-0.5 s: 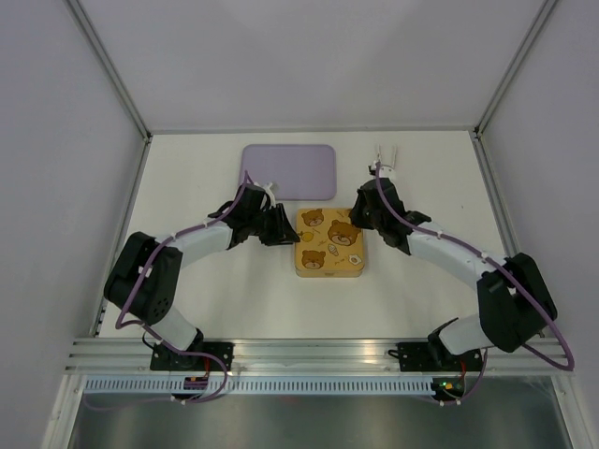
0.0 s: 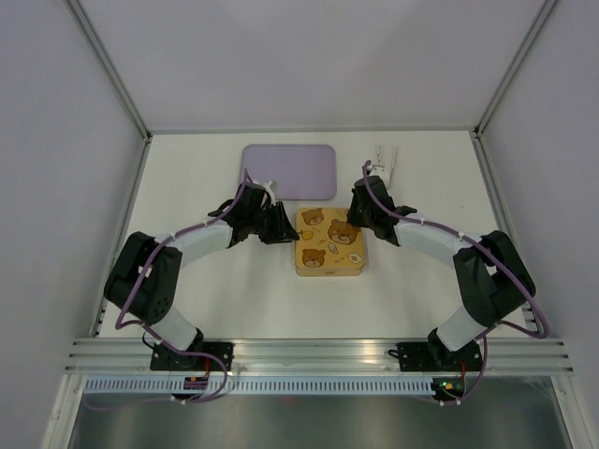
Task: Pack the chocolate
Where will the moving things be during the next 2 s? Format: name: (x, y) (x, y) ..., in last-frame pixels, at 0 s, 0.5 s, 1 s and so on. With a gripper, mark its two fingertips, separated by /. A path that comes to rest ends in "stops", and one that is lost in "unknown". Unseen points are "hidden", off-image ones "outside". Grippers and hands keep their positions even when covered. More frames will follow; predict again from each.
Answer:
robot's left gripper: (292, 239)/(298, 237) (293, 213)/(302, 211) (308, 216)/(312, 215) (300, 214)/(306, 213) (203, 216)/(232, 202)
robot's right gripper: (349, 215)/(350, 215) (351, 208)/(352, 208) (346, 223)/(346, 223) (352, 219)/(352, 219) (408, 207)/(438, 220)

